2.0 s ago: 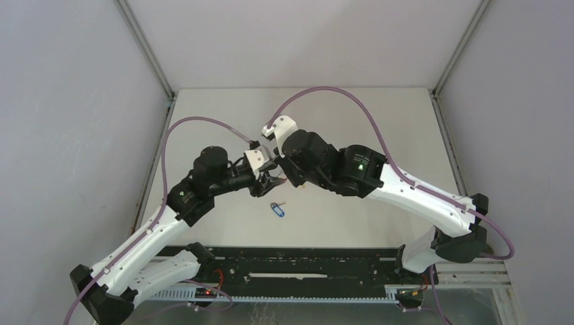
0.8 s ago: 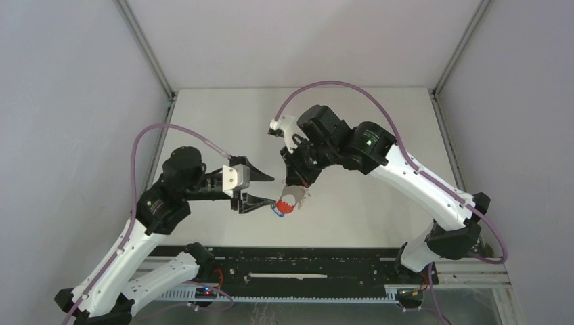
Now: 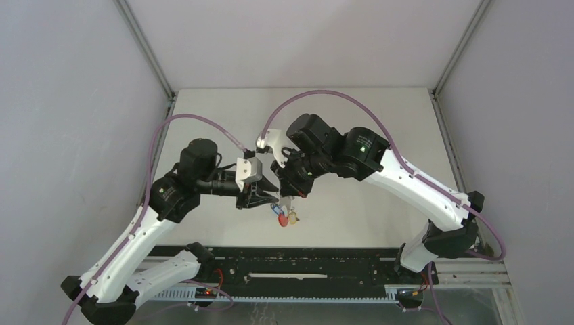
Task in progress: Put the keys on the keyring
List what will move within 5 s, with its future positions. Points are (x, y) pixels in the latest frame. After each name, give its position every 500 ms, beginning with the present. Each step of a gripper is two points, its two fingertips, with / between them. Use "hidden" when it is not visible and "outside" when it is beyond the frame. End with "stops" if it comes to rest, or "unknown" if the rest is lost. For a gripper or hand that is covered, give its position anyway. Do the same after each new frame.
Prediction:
metal keyring holder with red handle: (285, 209) (279, 216) (282, 198) (282, 187) (283, 185) (281, 186) (279, 187) (285, 185) (282, 187) (282, 192) (282, 200)
key with yellow tag: (293, 216) (289, 227) (270, 212) (296, 203) (293, 199) (278, 201) (291, 203) (287, 197) (288, 203) (284, 206) (284, 211)
robot's left gripper: (279, 191)/(279, 199) (278, 195)/(278, 195) (279, 178)/(279, 178) (280, 166)/(280, 166) (280, 161)/(280, 161) (279, 160)/(279, 160) (279, 163)/(279, 163) (279, 164)/(279, 164) (279, 164)/(279, 164) (279, 164)/(279, 164) (282, 175)/(282, 187)
robot's right gripper: (282, 194)/(282, 194) (280, 197)/(280, 197) (293, 190)/(296, 180) (289, 169)/(291, 161) (284, 165)/(285, 160) (281, 166)/(282, 162) (280, 164)/(280, 164) (284, 169)/(285, 160) (286, 164)/(287, 156) (281, 162)/(281, 162) (289, 180)/(289, 180)

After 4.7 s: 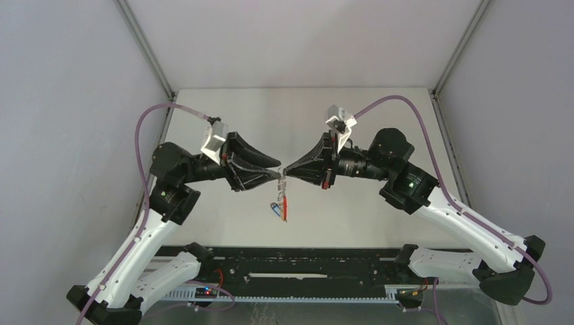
metal keyring holder with red handle: (283, 195) (282, 205) (285, 209) (283, 213) (281, 217) (279, 219) (277, 218) (276, 223) (273, 233) (273, 224) (278, 212)
key with yellow tag: (281, 207) (287, 215) (295, 211) (287, 223) (282, 232) (279, 232) (276, 221) (286, 226) (278, 248) (277, 227) (285, 218)
robot's left gripper: (281, 163)/(281, 173) (282, 181)/(282, 190) (280, 193)/(279, 199) (279, 195)/(278, 203) (279, 191)/(278, 202) (279, 193)/(278, 200) (278, 199)/(278, 199) (273, 207)/(273, 207) (272, 216)/(272, 216) (274, 208)/(274, 208) (275, 198)/(275, 198)
robot's right gripper: (285, 168)/(285, 168) (284, 184)/(284, 184) (283, 191)/(283, 191) (283, 193)/(283, 193) (282, 195)/(282, 195) (280, 196)/(280, 196) (278, 197)/(278, 197) (292, 204)/(293, 186) (291, 214)/(290, 198) (282, 217)/(281, 202) (276, 208)/(277, 194)

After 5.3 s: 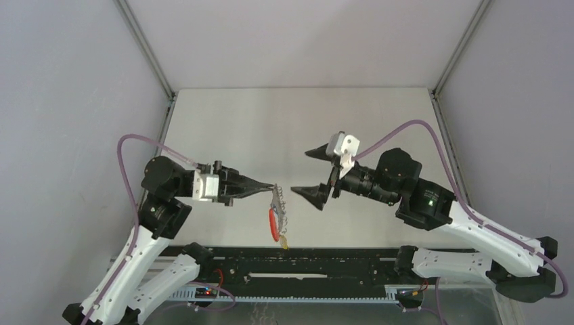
metal keyring holder with red handle: (277, 213) (263, 185) (256, 179) (259, 200) (256, 202) (258, 202) (257, 203) (252, 194) (258, 203) stops
key with blue tag: (278, 209) (278, 209) (278, 209) (278, 209) (278, 209) (279, 210) (279, 209) (283, 203) (295, 212) stops
key with yellow tag: (283, 241) (265, 198) (250, 171) (268, 229) (262, 219) (269, 220) (269, 230) hidden (265, 218) (270, 232) (270, 232)
robot's left gripper: (274, 186)/(274, 186) (261, 161)/(261, 161) (251, 166)/(251, 166) (251, 177)/(251, 177) (250, 181)/(250, 181) stops
robot's right gripper: (291, 187)/(304, 155) (292, 197)/(305, 182) (275, 208)/(282, 197) (268, 205)/(274, 195) (268, 207)/(272, 200) (271, 208)/(275, 201) (274, 204)/(274, 204) (283, 197)/(283, 197) (291, 208)/(305, 195) (294, 190)/(310, 176) (297, 186)/(312, 180)

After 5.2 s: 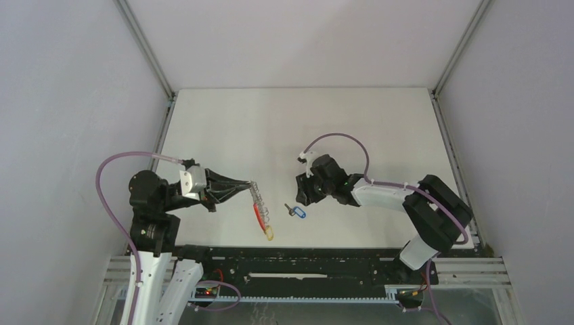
metal keyring holder with red handle: (259, 206) (257, 194) (256, 195) (255, 193) (256, 195) stops
key with yellow tag: (269, 232) (259, 198) (259, 200) (258, 189) (263, 196) (263, 197) (262, 202) (261, 210) (261, 214) (260, 218) (260, 206)
robot's right gripper: (297, 199)/(306, 194) (290, 204)/(296, 198) (291, 207)/(294, 203) (291, 210)/(297, 204) (293, 211)/(293, 210) (292, 212)/(295, 208) (292, 212)/(293, 210) (292, 213)/(292, 213) (291, 215)/(291, 215) (286, 214)/(299, 199) (285, 202)/(299, 191)

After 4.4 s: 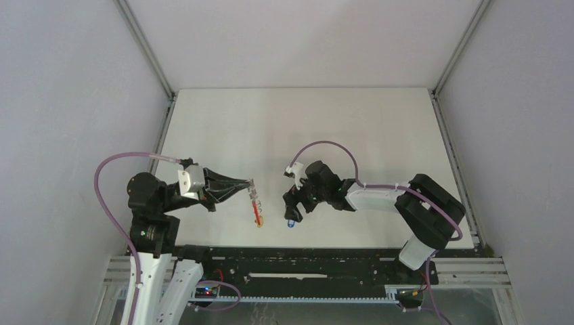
metal keyring holder with red handle: (256, 201) (256, 198) (256, 199) (256, 196) (257, 198) (256, 200) (256, 199) (259, 204) (266, 212) (273, 217) (275, 211)
key with blue tag: (291, 218) (291, 218) (291, 218) (290, 219) (290, 220) (289, 220) (288, 218) (286, 215) (286, 210) (287, 205) (285, 202)
key with yellow tag: (260, 219) (260, 208) (261, 213) (260, 203) (262, 210) (262, 214) (261, 208) (264, 212) (272, 217) (280, 218) (285, 211)
robot's left gripper: (250, 181)/(250, 181) (250, 181)/(250, 181) (250, 181)/(250, 181) (250, 181)/(250, 181) (249, 181)/(249, 181) (249, 182)/(249, 182) (249, 182)/(249, 182) (253, 188)/(253, 188) (264, 214)/(264, 214) (271, 204)/(271, 204) (274, 197)/(274, 197)
robot's right gripper: (286, 216)/(298, 200) (284, 199)/(297, 188) (289, 211)/(296, 206) (289, 214)/(293, 211) (290, 215)/(291, 214) (290, 215)/(291, 215) (290, 211)/(290, 211) (287, 208)/(287, 208) (286, 201)/(286, 201) (289, 200)/(289, 200) (284, 197)/(284, 197)

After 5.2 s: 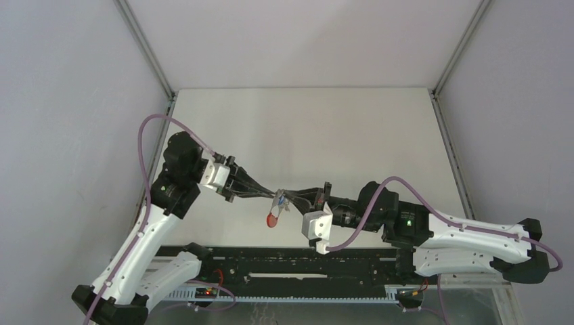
key with yellow tag: (287, 207) (287, 210) (283, 224) (289, 210) (279, 229) (281, 226) (288, 212) (286, 215) stops

